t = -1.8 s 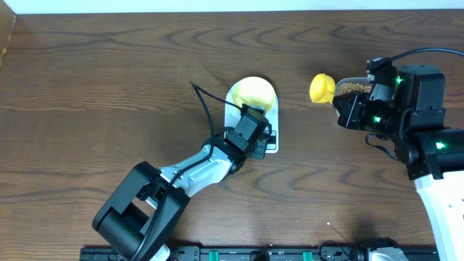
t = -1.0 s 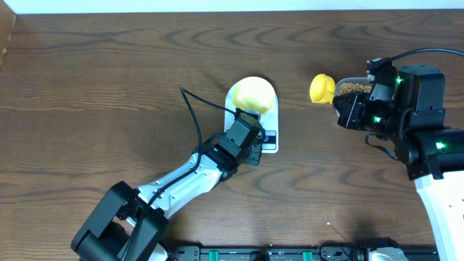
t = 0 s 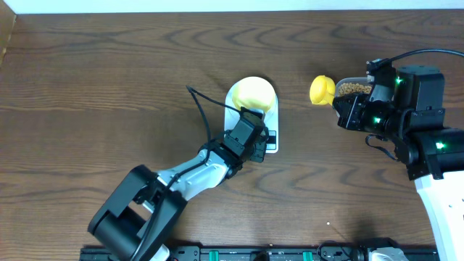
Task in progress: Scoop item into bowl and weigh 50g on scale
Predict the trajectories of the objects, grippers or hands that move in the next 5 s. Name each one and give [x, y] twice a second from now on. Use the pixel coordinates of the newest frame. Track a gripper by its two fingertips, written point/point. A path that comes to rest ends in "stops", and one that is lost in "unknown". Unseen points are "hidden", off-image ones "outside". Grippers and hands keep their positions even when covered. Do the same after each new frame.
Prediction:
robot's left gripper: [258, 139]/[259, 139] [255, 137]/[256, 137] [255, 137]/[256, 137] [254, 138]/[255, 139] [254, 138]/[255, 138] [253, 139]/[254, 140] [253, 139]/[254, 140] [246, 147]/[247, 147] [255, 135]/[256, 135] [246, 158]/[247, 158] [254, 147]/[255, 148]

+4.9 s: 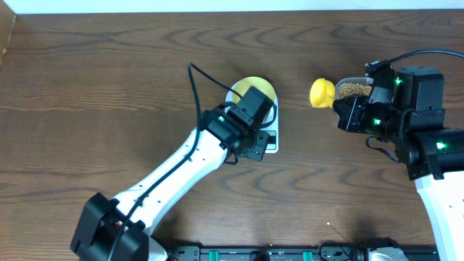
yellow measuring scoop: [324, 94] [324, 95] [324, 95] [324, 95] [324, 95] [324, 95] [324, 95] [324, 95] [324, 94] [330, 95] [341, 90]
robot's left gripper: [255, 144]/[256, 144] [254, 141]/[255, 141] [255, 143]/[256, 143] [256, 137]/[257, 137] [258, 135]/[259, 135] [256, 137]/[258, 137] [256, 138]/[257, 138] [257, 138]/[258, 138] [257, 140]/[258, 140] [251, 134]/[254, 135] [165, 139]/[196, 138]
robot's right gripper: [335, 104]/[335, 104] [335, 105]/[335, 105] [335, 105]/[335, 105] [335, 105]/[335, 105] [335, 105]/[335, 105] [335, 105]/[335, 105] [335, 105]/[335, 105] [335, 105]/[335, 105] [335, 104]/[335, 104] [338, 105]/[338, 105] [354, 105]/[354, 105]

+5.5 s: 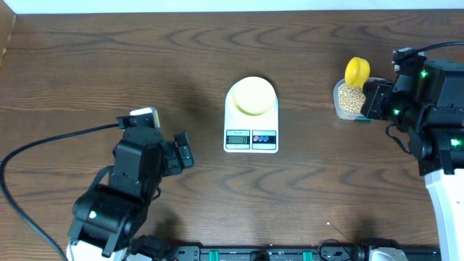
yellow measuring scoop: [358, 75] [348, 84] [352, 84] [359, 88] [360, 83] [360, 75] [365, 76] [368, 78] [367, 82] stops
robot's left gripper: [144, 142]/[185, 136] [152, 146]/[191, 141] [152, 147]/[190, 143] [150, 143]/[188, 137] [154, 142]/[192, 136] [204, 125]/[236, 132] [220, 139]/[251, 153] [212, 129]/[245, 142] [210, 127]/[242, 141] [212, 127]/[242, 142] [206, 125]/[237, 139]
robot's right gripper: [365, 87]/[365, 87] [356, 100]/[356, 100] [358, 92]/[358, 92] [365, 97]/[365, 97] [365, 92]/[365, 92] [366, 85]/[366, 85] [371, 85]/[371, 85] [373, 89]/[373, 89] [372, 92]/[372, 92] stops

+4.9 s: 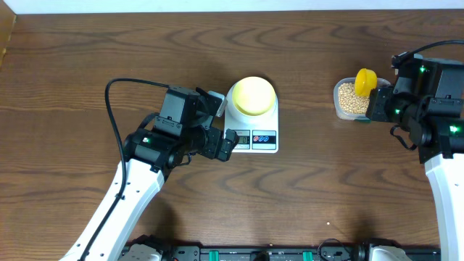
yellow measuring scoop: [366, 84] [371, 87] [376, 91] [381, 94] [376, 98] [371, 99] stops
robot's right gripper: [372, 94]/[372, 94] [384, 94]/[384, 94] [393, 98]/[393, 98] [387, 99]/[387, 99] [383, 102]/[383, 102] [374, 102]/[374, 102] [374, 102]/[374, 102] [367, 106]/[367, 106] [367, 106]/[367, 106] [369, 110]/[369, 110] [375, 111]/[375, 111]

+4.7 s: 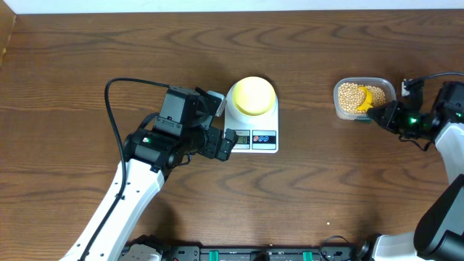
yellow measuring scoop: [364, 99] [370, 98] [376, 97] [378, 95] [374, 91] [370, 86] [335, 89] [305, 89] [281, 83] [260, 83] [261, 81]
robot's right gripper: [369, 111]/[369, 111] [377, 110]/[377, 110] [390, 111]/[390, 111] [390, 108]/[390, 108] [396, 106]/[396, 106] [387, 103]/[387, 103] [352, 102]/[352, 102] [326, 101]/[326, 101] [300, 92]/[300, 92] [275, 93]/[275, 93] [274, 95]/[274, 95]

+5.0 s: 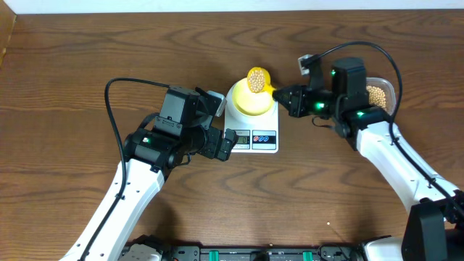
yellow measuring scoop: [261, 81] [263, 81] [265, 81] [266, 80] [265, 80] [264, 80] [298, 61] [328, 57] [355, 57] [366, 58] [366, 59]
robot's right gripper: [274, 95]/[274, 95] [272, 98]/[272, 98] [271, 98]/[271, 98] [275, 96]/[275, 96] [270, 99]/[270, 99] [272, 97]/[272, 97] [305, 75]/[305, 75] [331, 72]/[331, 72] [365, 71]/[365, 71] [369, 73]/[369, 73] [369, 73]/[369, 73]

